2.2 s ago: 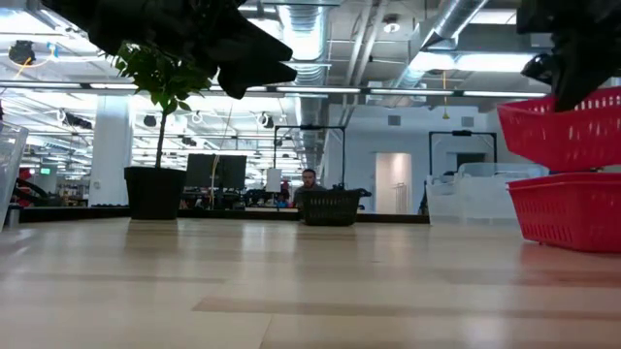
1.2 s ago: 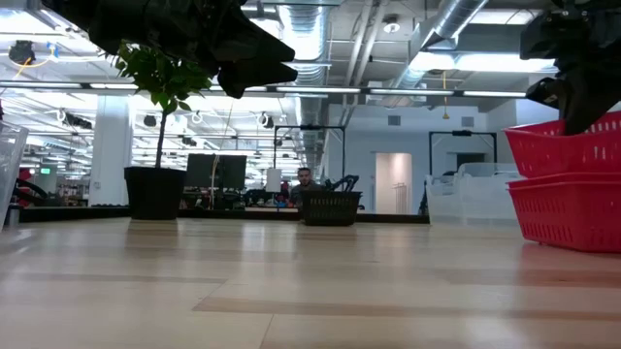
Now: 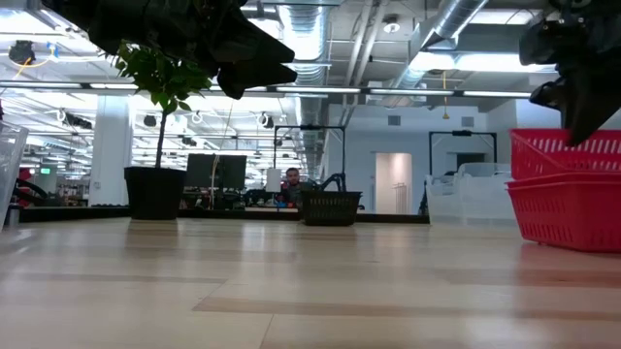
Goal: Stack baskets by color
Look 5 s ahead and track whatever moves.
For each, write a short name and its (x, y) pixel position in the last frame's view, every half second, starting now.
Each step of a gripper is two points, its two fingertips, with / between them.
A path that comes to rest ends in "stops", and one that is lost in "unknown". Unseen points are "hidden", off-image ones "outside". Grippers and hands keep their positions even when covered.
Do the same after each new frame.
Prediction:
robot's right gripper: (572, 143)/(565, 146) (574, 144)/(570, 145) (576, 140)/(563, 145) (562, 111)/(544, 122) (583, 101)/(579, 103) (598, 139)/(597, 140) (570, 148)/(570, 149) (571, 114)/(570, 114) (556, 115)/(543, 119) (564, 148)/(541, 148) (555, 162)/(554, 162)

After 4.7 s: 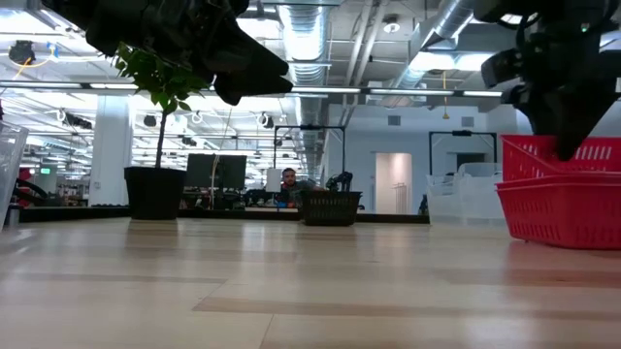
red plastic basket: (569, 173) (571, 172) (569, 166) (568, 181) (568, 181) (567, 184) (567, 192) stops
robot's right gripper: (563, 161)/(546, 159) (557, 161)/(555, 161) (552, 161)/(550, 161) (567, 159)/(545, 162) (561, 120)/(552, 122) (577, 164)/(577, 164) (565, 144)/(565, 144) outside outside outside outside

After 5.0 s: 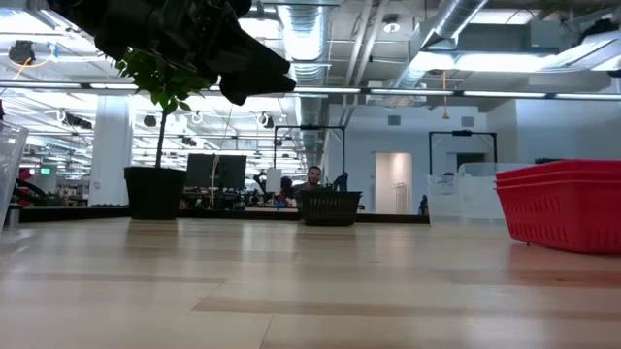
black plastic basket: hidden hidden hidden hidden hidden (332, 131) (328, 159) (327, 172) (327, 184) (328, 197) (329, 203)
robot's left gripper: (295, 85)/(290, 70) (296, 84)/(290, 69) (297, 82)/(291, 66) (298, 79)/(292, 63) (278, 113)/(286, 109) (287, 95)/(295, 92) (283, 102)/(291, 101) (283, 104)/(290, 102) (283, 104)/(290, 102) (287, 105)/(294, 100) (307, 139)/(320, 133)
robot's right gripper: outside outside outside (591, 49)/(586, 53) (378, 90)/(378, 90) (348, 137)/(348, 137) (345, 165)/(346, 165) (346, 166)/(351, 169) (340, 164)/(355, 171) (350, 135)/(370, 145) (387, 74)/(404, 86)

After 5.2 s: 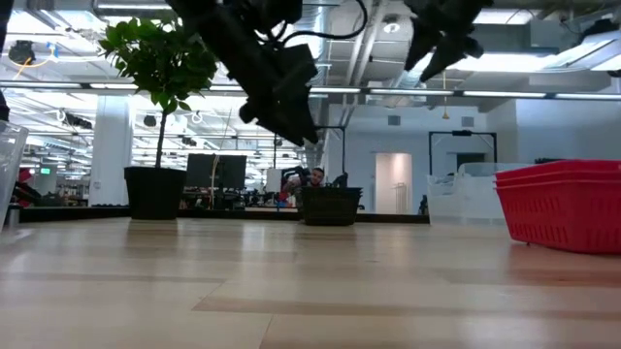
clear plastic bin: (6, 174) (6, 174) (6, 174) (6, 174) (8, 175) (36, 157) (166, 79) (280, 90) (288, 124) (294, 122) (322, 122)
robot's left gripper: (302, 144)/(315, 141) (236, 91)/(229, 73) (89, 67)/(57, 31) outside (35, 198)/outside (39, 180)/(38, 180) (244, 101)/(244, 101) (263, 117)/(263, 117) (269, 126)/(269, 126) (273, 124)/(273, 124) (283, 117)/(288, 111)
robot's right gripper: (405, 69)/(421, 79) (445, 70)/(450, 87) (431, 49)/(422, 69) (421, 55)/(412, 74) (442, 40)/(429, 64) (450, 65)/(437, 87) (448, 63)/(445, 91) (368, 14)/(376, 34) (310, 74)/(328, 80) (322, 123)/(337, 122) (338, 126)/(339, 126)

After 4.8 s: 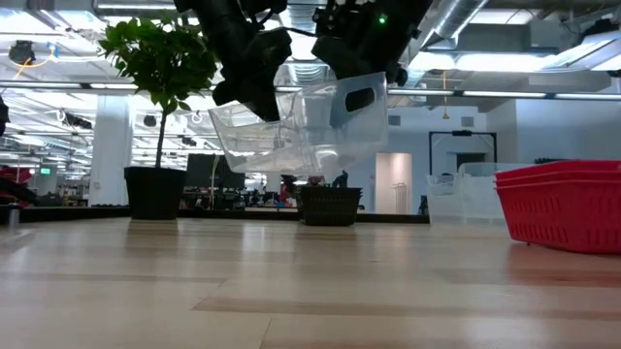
clear plastic bin: (302, 124) (351, 118) (444, 84) (469, 128) (472, 138) (479, 125) (484, 133) (488, 146) (493, 159) (499, 159) (492, 155)
robot's left gripper: (277, 122)/(278, 121) (277, 76)/(288, 63) (257, 35)/(263, 18) (256, 35)/(259, 19) (252, 41)/(254, 28) stops
robot's right gripper: (333, 124)/(335, 124) (376, 120)/(376, 120) (477, 91)/(478, 91) (501, 131)/(502, 131) (500, 143)/(501, 143) (505, 128)/(506, 128) (518, 133)/(519, 134) (515, 152)/(519, 152) (501, 144)/(523, 144) (514, 139)/(524, 138) (515, 139)/(516, 139)

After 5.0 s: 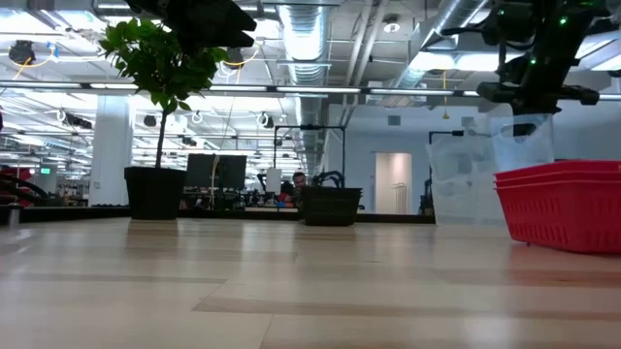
clear plastic bin: (492, 155) (498, 169) (499, 176) stops
robot's left gripper: (254, 42)/(256, 29) (253, 43)/(255, 29) (254, 41)/(257, 27) (243, 43)/(246, 29) (200, 74)/(199, 60) (172, 79)/(168, 64) (168, 85)/(161, 70) stops
robot's right gripper: (515, 139)/(516, 139) (510, 141)/(522, 141) (470, 126)/(484, 130) (446, 32)/(443, 37) (449, 71)/(449, 72) (451, 85)/(451, 85) (452, 107)/(452, 107) (480, 114)/(480, 114) (487, 107)/(485, 109) stops

